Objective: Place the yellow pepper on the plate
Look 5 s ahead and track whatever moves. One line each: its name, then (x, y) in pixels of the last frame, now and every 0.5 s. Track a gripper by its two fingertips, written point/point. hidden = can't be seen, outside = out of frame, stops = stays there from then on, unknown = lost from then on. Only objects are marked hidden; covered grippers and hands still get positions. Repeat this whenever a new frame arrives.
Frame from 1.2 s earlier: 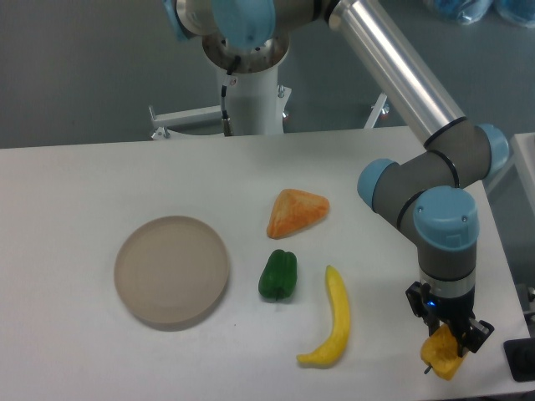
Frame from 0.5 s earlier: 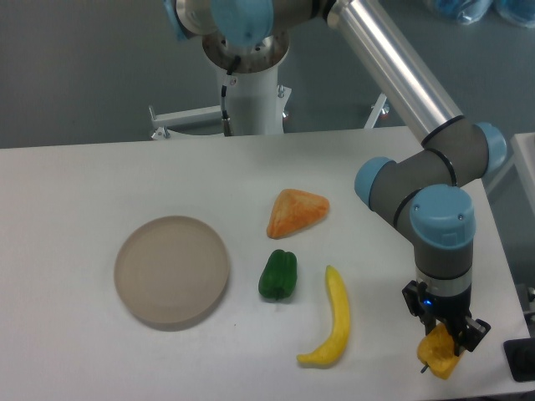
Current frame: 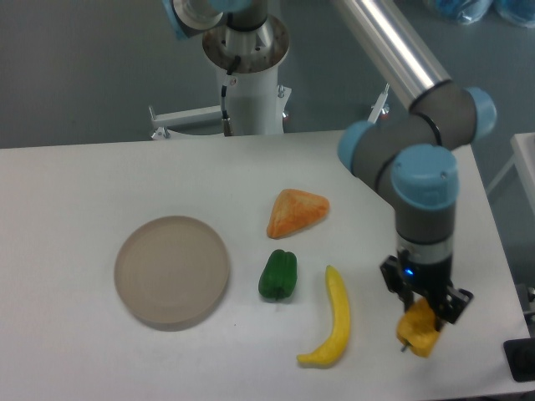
yellow pepper: (419, 328) (319, 286) (248, 280) (190, 275) (180, 270) stops
gripper: (443, 328)/(422, 317) (338, 281)/(316, 273) (235, 273)/(213, 271) (201, 271)/(182, 266) (194, 265)/(176, 259) (191, 269)/(173, 262) (192, 268)/(171, 261) (192, 267)/(171, 260) (199, 268)/(164, 255) (211, 268)/(167, 253) (322, 266)/(273, 256)

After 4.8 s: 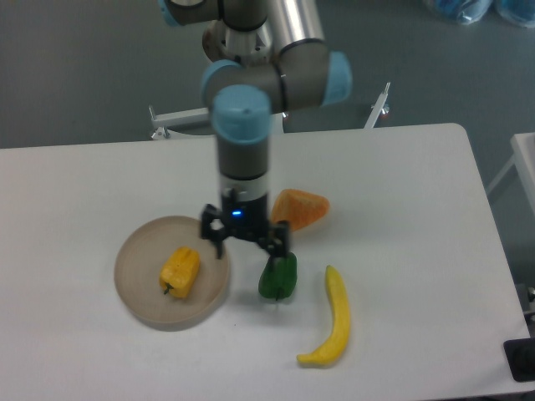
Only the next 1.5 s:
gripper: (273, 267)/(225, 256) (384, 255)/(331, 246) (432, 245)/(379, 232) (432, 246)/(382, 233)

